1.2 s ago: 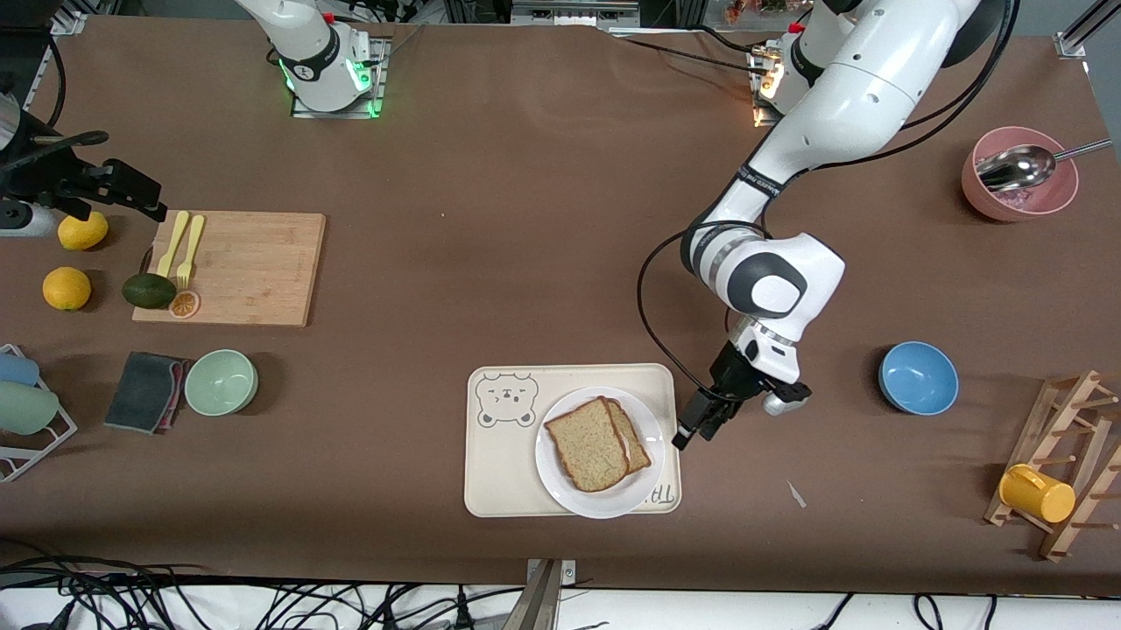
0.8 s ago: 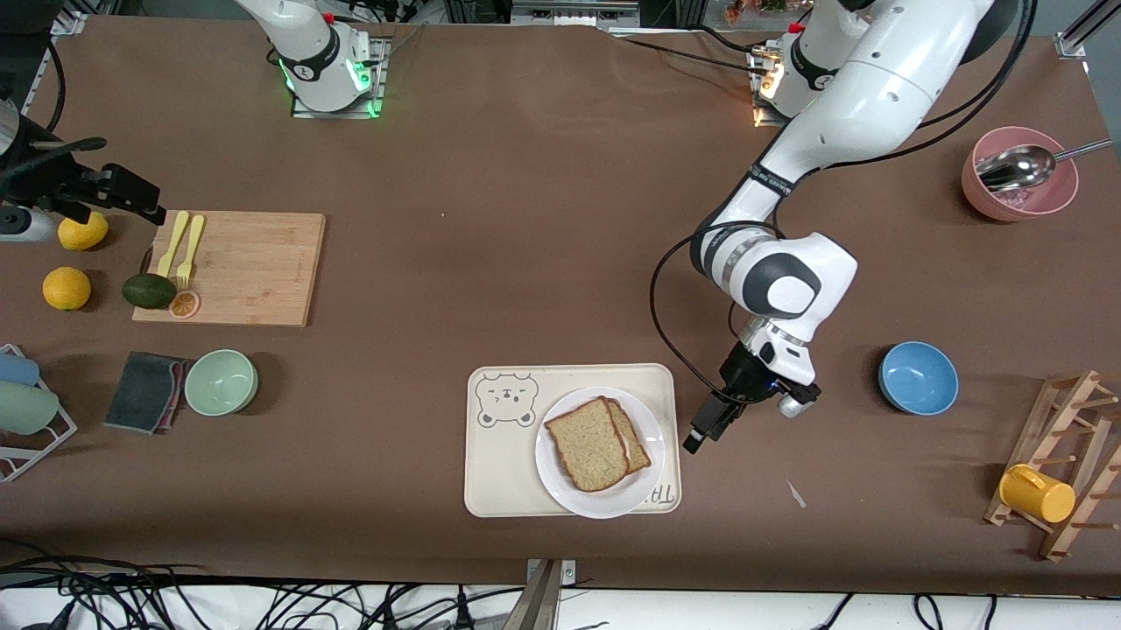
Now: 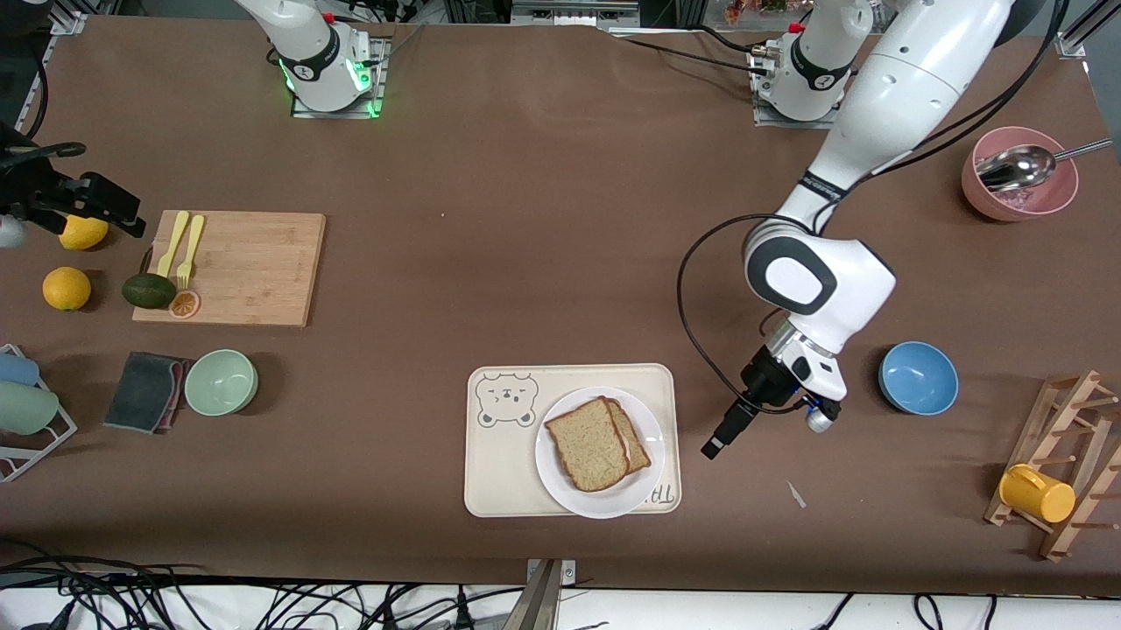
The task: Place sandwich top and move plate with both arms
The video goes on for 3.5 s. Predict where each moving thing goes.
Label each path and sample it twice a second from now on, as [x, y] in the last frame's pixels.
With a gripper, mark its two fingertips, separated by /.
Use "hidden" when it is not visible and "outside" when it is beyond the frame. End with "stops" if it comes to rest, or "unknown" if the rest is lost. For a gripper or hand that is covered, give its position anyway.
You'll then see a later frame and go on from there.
robot's left gripper: [704, 456]/[718, 437] [746, 448]/[765, 428] [808, 395]/[848, 380] [908, 324]/[960, 307] [963, 221]/[1026, 210] [999, 156]/[1068, 151] [1003, 151]/[1073, 147] [1020, 152]/[1090, 148]

